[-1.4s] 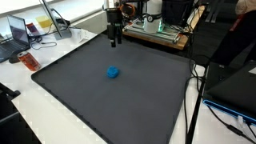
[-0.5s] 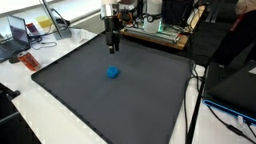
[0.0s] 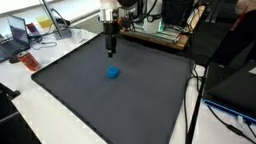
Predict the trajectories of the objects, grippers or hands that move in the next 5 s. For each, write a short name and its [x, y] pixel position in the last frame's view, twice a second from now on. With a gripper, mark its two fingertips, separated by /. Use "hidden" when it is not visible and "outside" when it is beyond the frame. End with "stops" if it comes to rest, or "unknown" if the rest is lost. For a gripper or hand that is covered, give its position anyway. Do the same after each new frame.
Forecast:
gripper: [114, 54]/[111, 57] [110, 52]/[110, 57] [103, 44]/[105, 50] [98, 43]/[101, 48] [98, 51]/[104, 56] [103, 57]/[110, 61] [106, 61]/[115, 64] [106, 61]/[116, 65] [106, 65]/[116, 68] [108, 68]/[118, 70] [110, 70]/[117, 71]

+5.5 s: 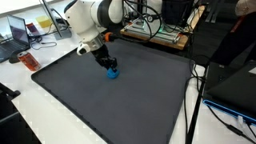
gripper: [110, 71]/[115, 72] [112, 71]/[113, 72] [110, 71]/[116, 72] [106, 66]/[117, 68] [109, 58]/[121, 62] [112, 52]/[123, 61] [113, 48]/[122, 59] [111, 48]/[118, 62] [114, 51]/[119, 67] [118, 54]/[121, 70] [118, 54]/[121, 71]

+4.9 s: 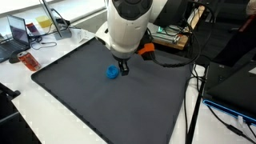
gripper: [118, 54]/[121, 71] [114, 52]/[119, 69] [105, 48]/[113, 64] [99, 46]/[109, 59] [97, 49]/[107, 59] [96, 51]/[108, 58] [92, 55]/[104, 59] [93, 57]/[105, 58] [95, 60]/[106, 59] [96, 63]/[106, 60] [95, 65]/[104, 60]

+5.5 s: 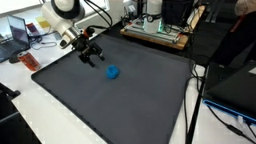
gripper: [95, 66]/[104, 60] [95, 68]/[105, 63] [97, 65]/[108, 60] [99, 59]/[112, 54] [103, 54]/[116, 51] [105, 52]/[118, 52] [110, 52]/[121, 55] [110, 52]/[121, 56] [110, 53]/[121, 56] [109, 56]/[121, 59] [108, 60]/[120, 63]

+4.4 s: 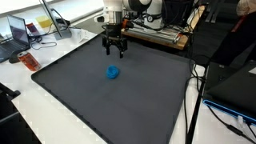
gripper: [109, 55]/[121, 58] [108, 59]/[120, 63] [108, 62]/[121, 66] [109, 65]/[121, 68] [105, 67]/[119, 70] [104, 69]/[119, 69] [105, 70]/[119, 67] [105, 71]/[119, 67] [106, 72]/[119, 67] [109, 72]/[115, 70] [108, 72]/[116, 69]

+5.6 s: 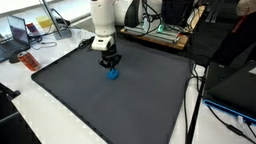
gripper: [112, 72]/[113, 71] [112, 72]/[113, 71] [109, 72]/[117, 69] [105, 69]/[120, 65] [105, 63]/[121, 61] [109, 56]/[124, 56] [110, 47]/[124, 49] [113, 42]/[125, 45] [116, 40]/[127, 45] [116, 40]/[126, 45] [119, 42]/[129, 48]

